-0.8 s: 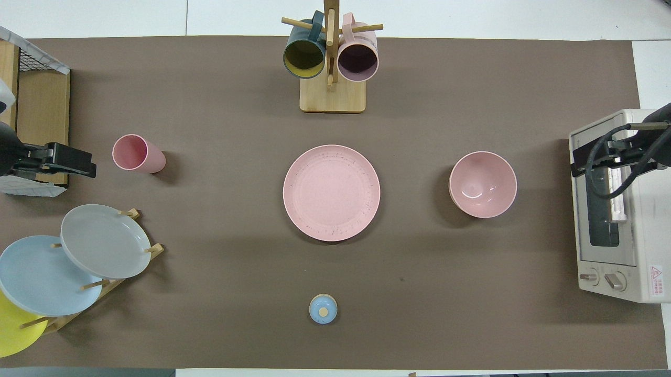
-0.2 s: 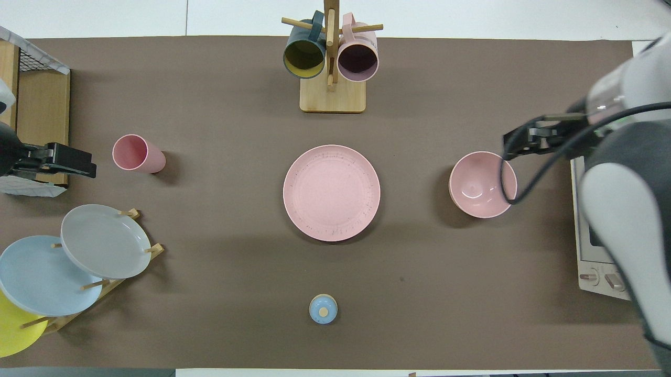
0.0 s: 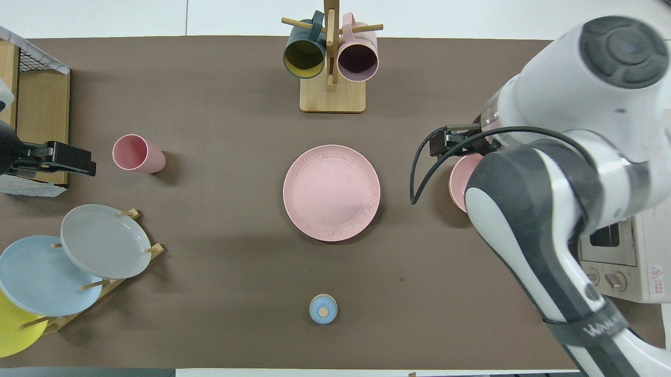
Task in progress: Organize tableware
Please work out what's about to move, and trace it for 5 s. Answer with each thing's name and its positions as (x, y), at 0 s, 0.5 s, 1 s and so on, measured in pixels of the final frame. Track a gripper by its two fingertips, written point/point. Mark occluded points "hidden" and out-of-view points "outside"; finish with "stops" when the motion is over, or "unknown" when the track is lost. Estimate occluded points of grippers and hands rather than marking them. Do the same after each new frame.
pink bowl: (482, 184) (482, 184) (483, 184) (485, 185) hidden (341, 202) (335, 203) (331, 204) hidden (331, 204) (331, 204)
pink cup: (138, 154) (138, 154) (138, 154) (138, 154) (138, 154) (138, 154) (138, 154) (136, 151) (130, 145) (128, 141) hidden
robot's left gripper: (89, 168)/(31, 170) (134, 140)/(88, 142) (153, 134)/(111, 136) (153, 134)/(111, 136) (151, 131)/(109, 133) (165, 144)/(126, 148) (172, 153)/(135, 157) (156, 155)/(151, 156) (133, 137)/(131, 137) (206, 137)/(204, 138) (337, 178)/(335, 179)
robot's right gripper: (493, 154)/(443, 155) (471, 180)/(430, 179) (466, 192)/(439, 191) (451, 192)/(448, 192) (394, 184)/(392, 184) (309, 204)/(307, 203) (304, 200)/(302, 199) (308, 198)/(293, 195) (384, 167)/(335, 163) (580, 157)/(521, 159) (622, 170)/(565, 170)

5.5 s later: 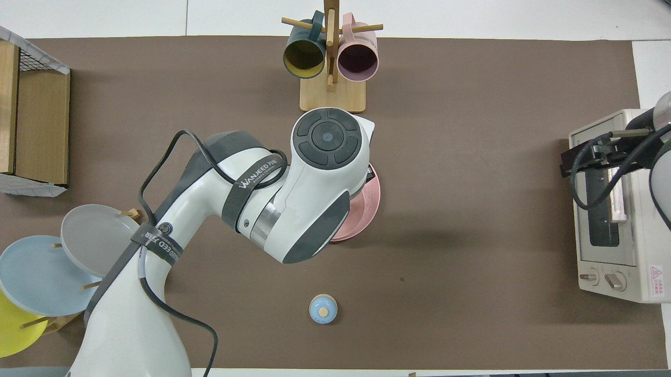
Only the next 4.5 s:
robot's left gripper: (342, 192)/(340, 193) (344, 188)/(342, 189) (349, 189)/(345, 191) (353, 170)/(317, 187) (275, 156)/(226, 178) (88, 156)/(26, 168) (87, 170)/(31, 176) (69, 177)/(7, 182) (76, 178)/(16, 183) (74, 177)/(15, 182)
robot's right gripper: (620, 168)/(565, 171) (632, 180)/(578, 183) (643, 180)/(588, 182) (644, 178)/(589, 180) (659, 169)/(603, 169) (660, 163)/(603, 164) stops

